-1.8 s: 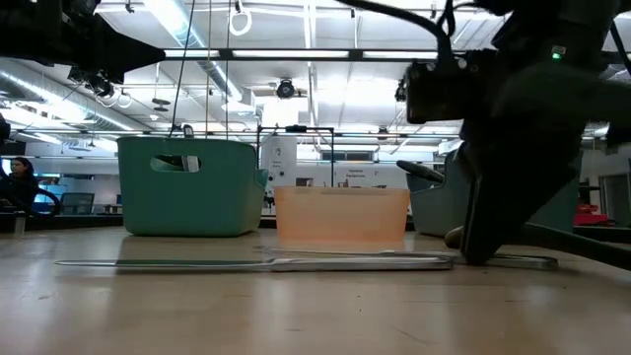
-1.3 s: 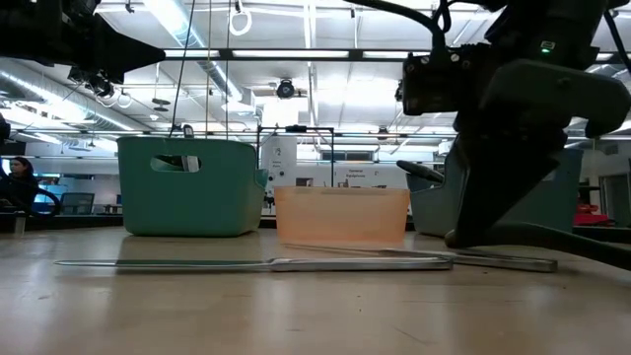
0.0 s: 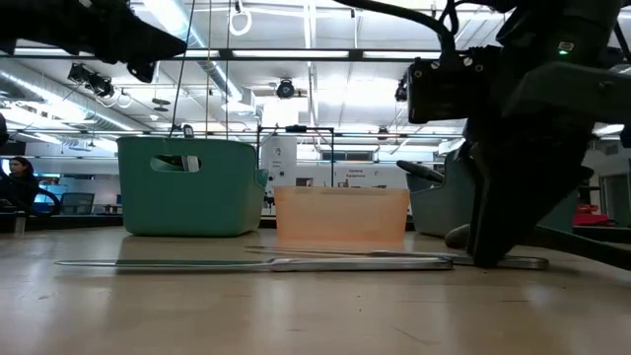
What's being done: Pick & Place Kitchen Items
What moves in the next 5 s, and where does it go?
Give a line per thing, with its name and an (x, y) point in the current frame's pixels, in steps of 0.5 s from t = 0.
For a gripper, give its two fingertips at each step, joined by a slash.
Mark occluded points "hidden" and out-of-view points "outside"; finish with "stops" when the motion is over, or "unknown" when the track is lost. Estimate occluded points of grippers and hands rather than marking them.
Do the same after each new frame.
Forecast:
silver table knife: (404, 255) (373, 251) (361, 250) stops
robot's left gripper: (186, 61)/(186, 61) (220, 97)/(219, 97) (240, 146)/(240, 146) (245, 160)/(245, 160) (236, 158)/(236, 158) (254, 229)/(254, 229) (249, 242)/(249, 242) (247, 255)/(247, 255) (238, 272)/(238, 272) (227, 279)/(227, 279) (221, 286)/(221, 286)
robot's right gripper: (477, 288)/(473, 282) (448, 280)/(445, 274) (445, 278)/(440, 271) (443, 277)/(437, 270) (441, 278)/(436, 270) (442, 278)/(437, 271) (445, 279)/(440, 271) (446, 280)/(440, 272) (444, 264)/(437, 256) (460, 259)/(449, 250) (458, 259)/(448, 251)

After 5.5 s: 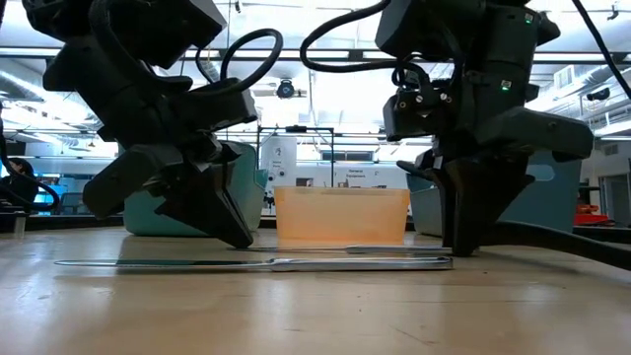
silver table knife: (359, 249) (359, 248) (359, 245) (359, 244) (357, 244) (347, 245) (327, 246) (306, 248) stops
robot's left gripper: (219, 288)/(219, 288) (218, 260)/(216, 262) (222, 159)/(221, 160) (226, 158)/(225, 158) (225, 159)/(223, 160) (219, 161)/(218, 162) (194, 203)/(194, 204) (187, 227)/(187, 228) (187, 263)/(187, 263) (178, 279)/(178, 279) (178, 282)/(177, 282)
robot's right gripper: (458, 264)/(451, 261) (457, 258)/(451, 254) (429, 210)/(429, 210) (381, 200)/(380, 198) (395, 249)/(395, 244) (397, 264)/(394, 262) (388, 270)/(384, 267) (367, 265)/(363, 262) (366, 265)/(362, 262) (376, 247)/(369, 242) (408, 252)/(398, 246)

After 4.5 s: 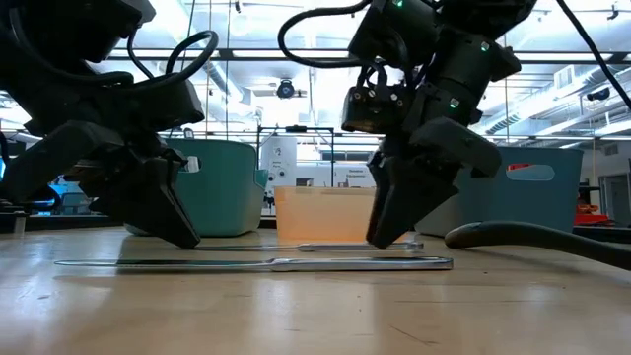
robot's left gripper: (178, 279)/(178, 279) (178, 282)/(177, 282) (178, 282)/(178, 282) (183, 279)/(182, 280) (188, 267)/(185, 270) (212, 216)/(203, 222) (225, 223)/(209, 233) (222, 230)/(205, 240) (212, 244)/(193, 255) (217, 256)/(203, 268) (215, 263)/(211, 267)
robot's right gripper: (376, 247)/(369, 242) (408, 252)/(398, 246) (420, 274)/(411, 269) (417, 276)/(411, 272) (418, 275)/(412, 270) (418, 274)/(412, 268) (416, 270)/(409, 263) (412, 268)/(406, 259) (403, 262)/(399, 253) (407, 267)/(402, 257) (407, 266)/(402, 257)

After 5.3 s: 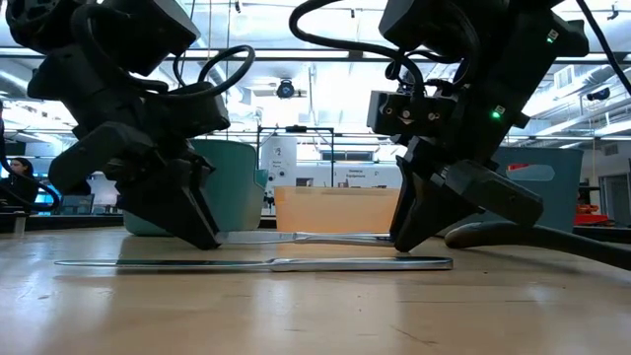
silver table knife: (297, 238) (297, 236) (297, 234) (296, 232) (295, 229) (293, 224) (293, 217) (293, 217) (286, 212) (279, 147) (273, 95)
robot's left gripper: (216, 264)/(210, 268) (215, 265)/(209, 269) (211, 270)/(204, 270) (209, 270)/(209, 270) (207, 273)/(206, 273) (212, 261)/(208, 262) (193, 155)/(181, 150) (146, 31)/(145, 30) (146, 47)/(146, 47) (155, 103)/(155, 103) (148, 102)/(148, 102)
robot's right gripper: (407, 266)/(402, 257) (405, 264)/(401, 255) (404, 263)/(400, 253) (401, 260)/(398, 253) (394, 266)/(389, 257) (402, 273)/(401, 271) (400, 272)/(398, 270) (396, 271)/(394, 269) (383, 269)/(381, 268) (376, 265)/(375, 264) (357, 107)/(356, 108)

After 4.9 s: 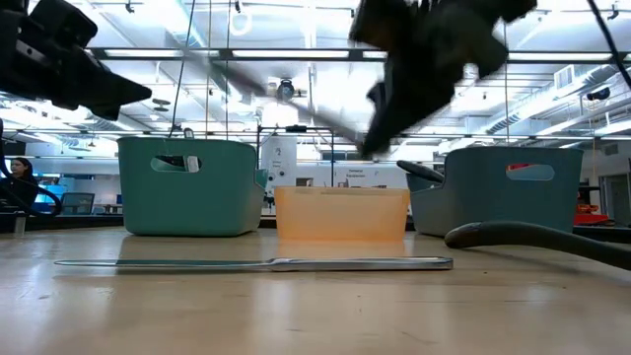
silver table knife: (273, 95) hidden (478, 2) (461, 17) (419, 39) (378, 60) (356, 133) (338, 191) hidden hidden hidden
robot's right gripper: (361, 156)/(360, 157) (411, 18)/(409, 21) (474, 25)/(474, 28) (481, 45)/(480, 48) (460, 25)/(461, 27) (406, 73)/(407, 74) (373, 156)/(374, 156) (370, 198)/(372, 198) (368, 202)/(370, 202) (358, 208)/(360, 208) (363, 217)/(365, 217)

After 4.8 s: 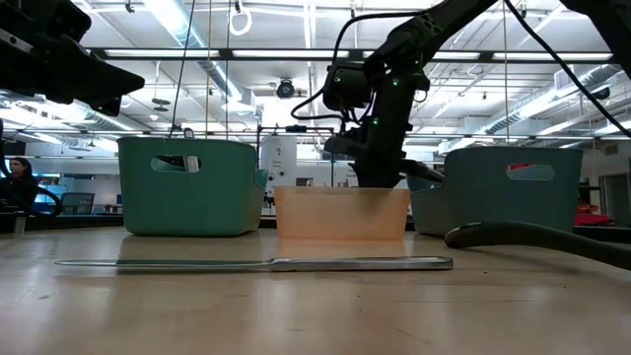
robot's right gripper: (364, 213)/(366, 213) (367, 224)/(370, 225) (363, 224)/(366, 224) (369, 225)/(372, 226) (367, 237)/(370, 237) (357, 234)/(362, 235) (344, 184)/(349, 187) (349, 58)/(349, 59) outside (469, 27)/(469, 27) (471, 60)/(471, 60)

